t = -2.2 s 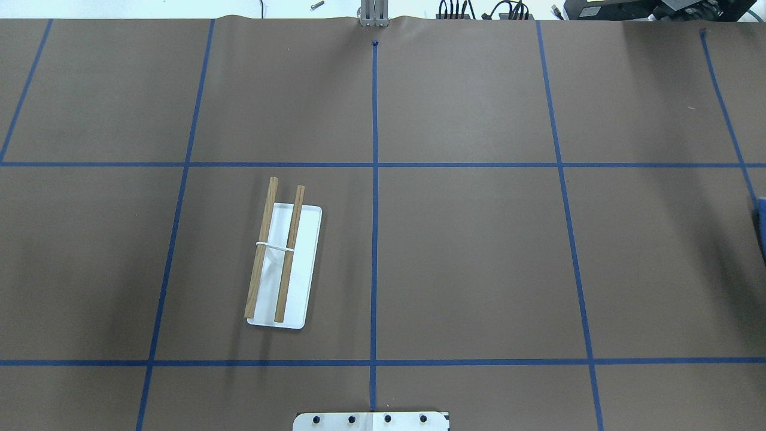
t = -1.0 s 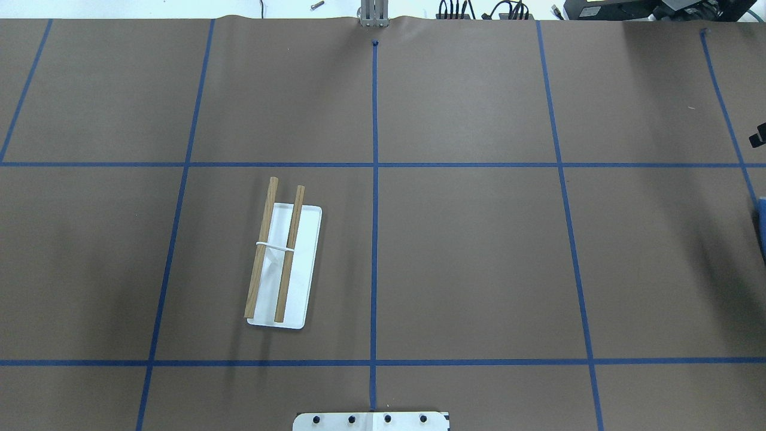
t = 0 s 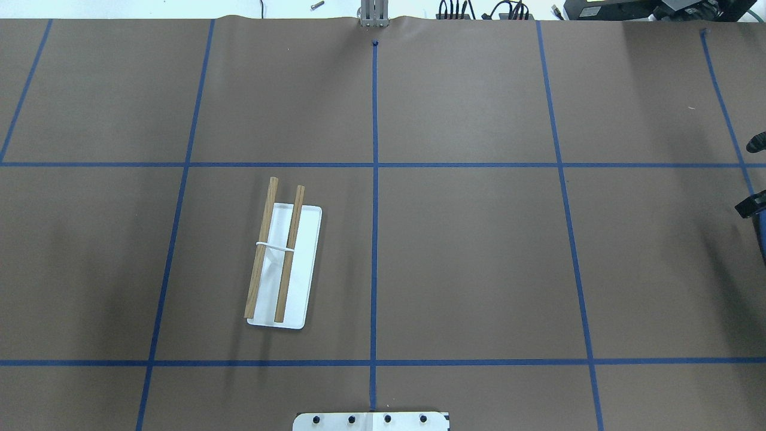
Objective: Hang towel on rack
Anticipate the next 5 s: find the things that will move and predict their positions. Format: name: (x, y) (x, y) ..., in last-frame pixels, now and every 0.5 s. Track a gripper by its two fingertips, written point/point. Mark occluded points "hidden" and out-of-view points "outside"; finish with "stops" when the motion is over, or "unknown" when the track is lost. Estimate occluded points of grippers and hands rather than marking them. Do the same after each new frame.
blue towel: (762, 230) (762, 230) (762, 230) (762, 235) (743, 216) (687, 165) (602, 144) (523, 146) (456, 163) (392, 193) (368, 211)
robot's left gripper: outside outside outside outside outside outside (34, 70)/(74, 71) (167, 88)/(205, 70) (240, 126)/(278, 98) (290, 146)/(325, 106) (319, 157)/(352, 115)
robot's right gripper: (749, 210)/outside (757, 214)/outside outside outside outside (706, 120)/(708, 119) (618, 95)/(620, 94) (526, 102)/(528, 101) (438, 123)/(440, 122) (381, 149)/(383, 147) (351, 170)/(353, 168)

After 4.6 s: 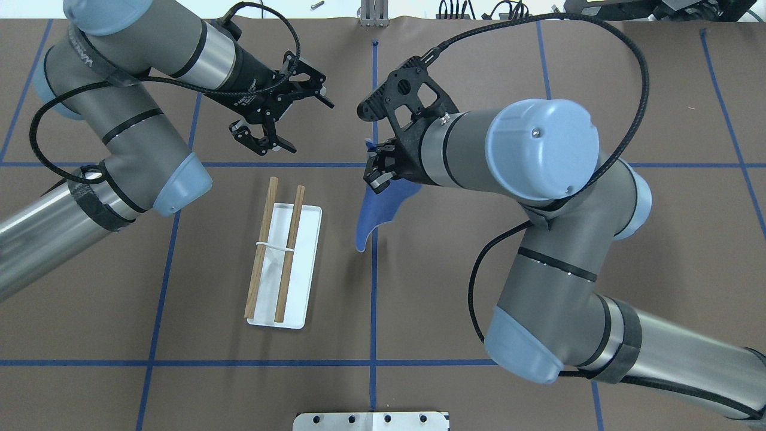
blue towel: (385, 196) (366, 213) (362, 212) (361, 213) (366, 214) (366, 213) (365, 212) (364, 212) (364, 213) (352, 190) (341, 199)
robot's left gripper: (294, 147)/(328, 107) (322, 158)/(354, 118) (343, 178)/(369, 147) (347, 180)/(366, 158) (338, 180)/(366, 148) (340, 179)/(368, 147) (348, 175)/(363, 158) (355, 168)/(357, 166) (355, 166)/(356, 165) (352, 160)/(353, 159) (341, 161)/(342, 160)
robot's right gripper: (376, 152)/(378, 150) (350, 171)/(352, 169) (345, 168)/(346, 167) (346, 168)/(347, 166) (351, 170)/(353, 168) (350, 169)/(351, 168) (349, 169)/(350, 167) (349, 169)/(350, 167) (348, 168)/(350, 167) (348, 179)/(372, 159) (397, 178)/(442, 148)

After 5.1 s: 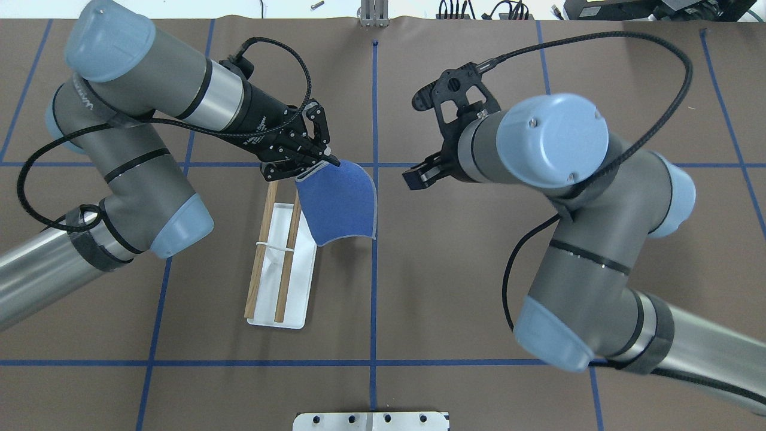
blue towel: (339, 202) (321, 213) (298, 215) (279, 213) stops
robot's left gripper: (336, 164)/(337, 163) (317, 176)/(318, 174) (270, 188)/(271, 186) (237, 172)/(238, 170) (221, 173)/(222, 171) (188, 172)/(211, 137) (127, 141)/(161, 112) (22, 115)/(68, 111) outside outside outside
robot's right gripper: (414, 172)/(460, 145) (497, 131)/(543, 113) (565, 98)/(610, 85) (603, 83)/(647, 72) (685, 76)/(728, 63) (754, 90)/outside outside outside stops

